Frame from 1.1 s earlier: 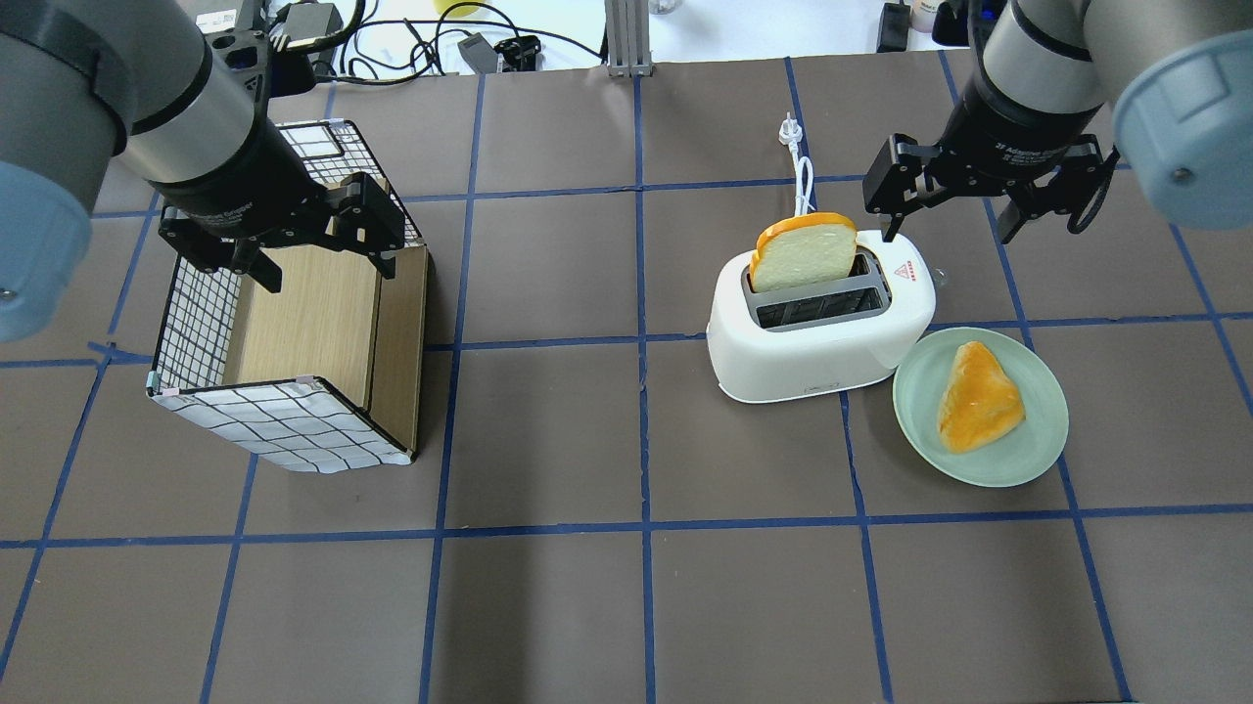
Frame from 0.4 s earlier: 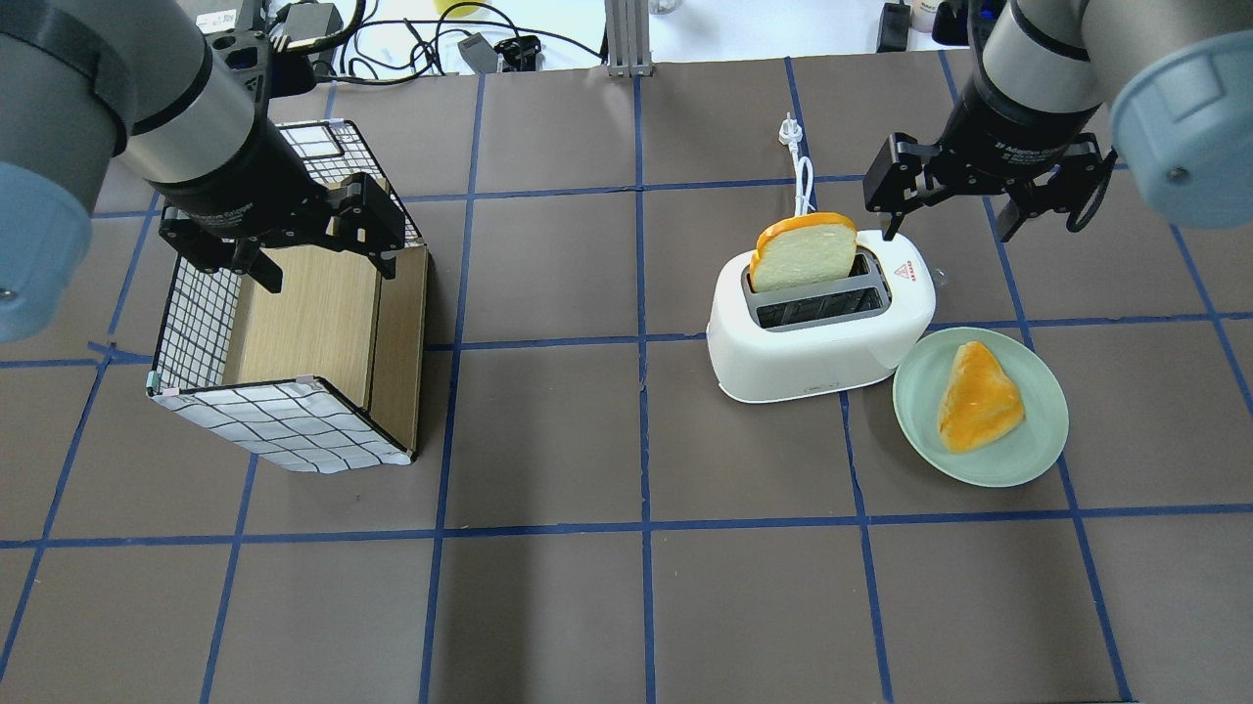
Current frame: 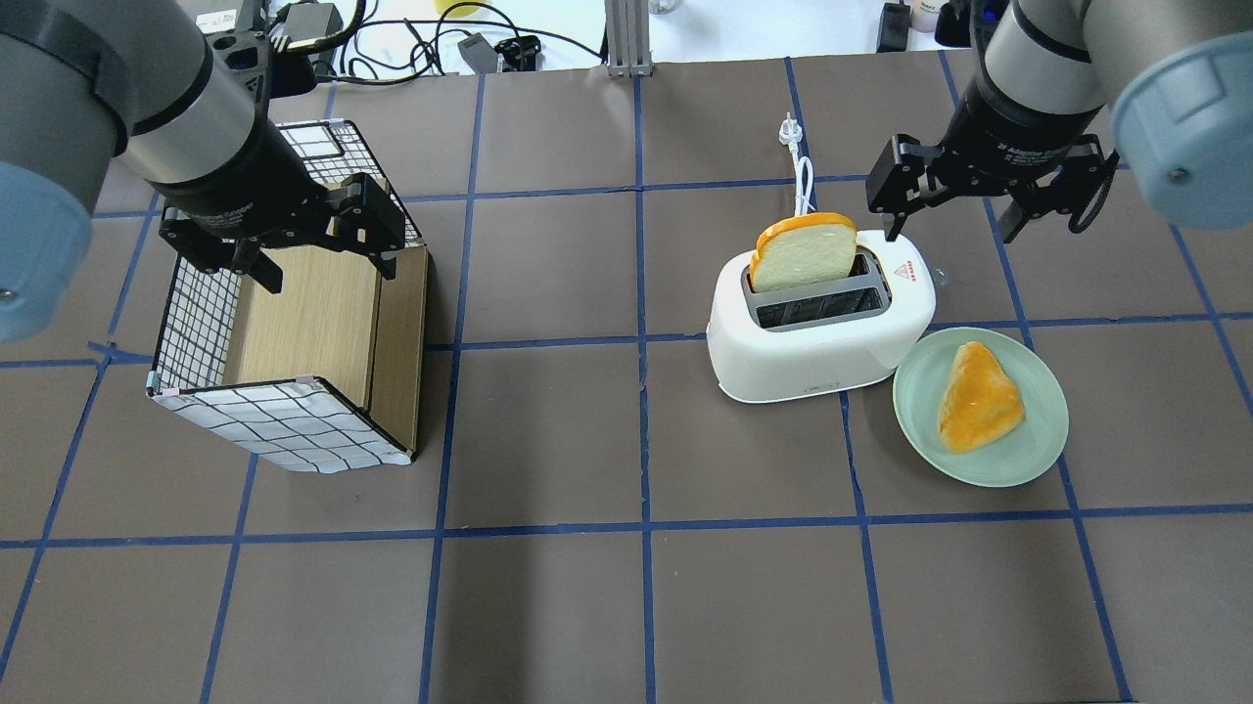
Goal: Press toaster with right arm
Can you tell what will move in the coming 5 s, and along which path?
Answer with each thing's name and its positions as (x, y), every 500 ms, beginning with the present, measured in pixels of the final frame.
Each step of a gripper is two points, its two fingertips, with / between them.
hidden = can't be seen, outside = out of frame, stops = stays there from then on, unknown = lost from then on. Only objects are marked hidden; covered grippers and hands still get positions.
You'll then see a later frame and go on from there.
robot's right gripper: (893, 233)/(998, 235) (897, 234)/(1001, 236) (899, 234)/(1004, 236) (901, 218)/(1002, 219) (937, 213)/(1002, 212) (1013, 212)/(1014, 212) (1005, 225)/(1006, 225) (975, 268)/(975, 268) (964, 285)/(964, 285) (953, 290)/(954, 290) (945, 288)/(945, 288)

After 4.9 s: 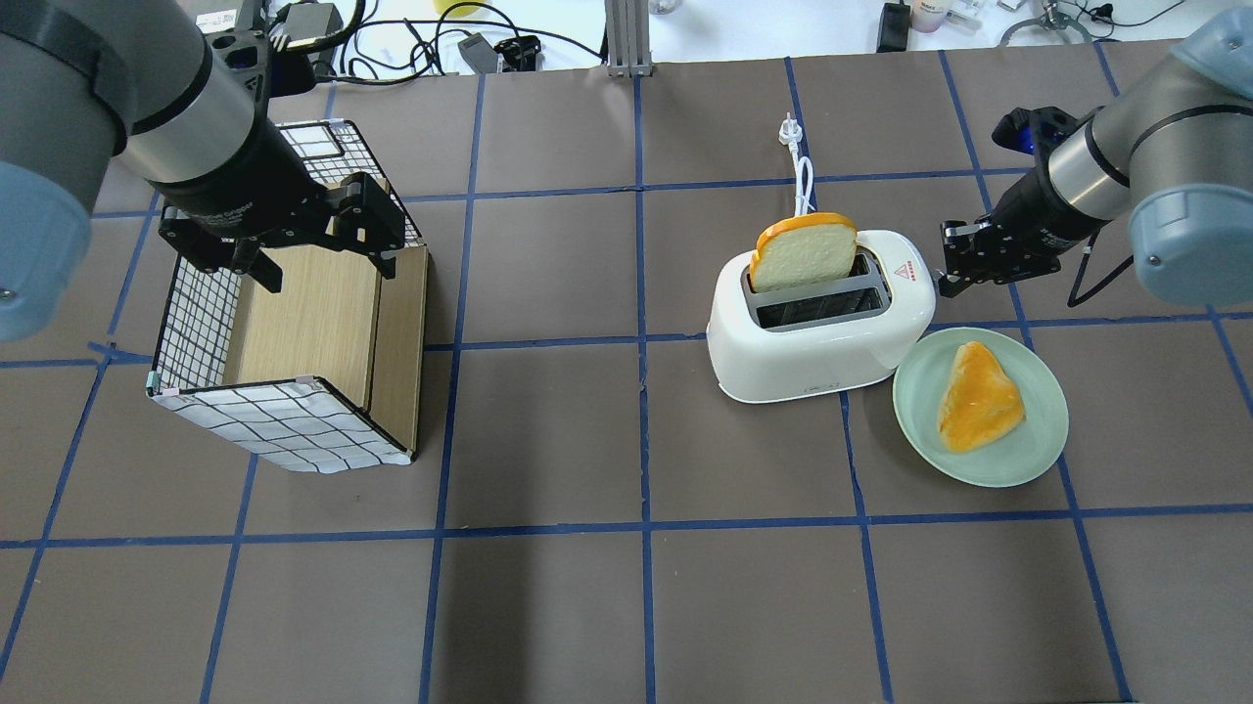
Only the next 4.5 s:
robot's right gripper: (946, 287)/(947, 288) (942, 290)/(942, 290) (938, 294)/(938, 294) (936, 296)/(936, 296) (931, 304)/(931, 305) (936, 299)/(936, 299) (935, 283)/(959, 288) (962, 247)/(1041, 260) (971, 211)/(1064, 221) (888, 212)/(988, 217)

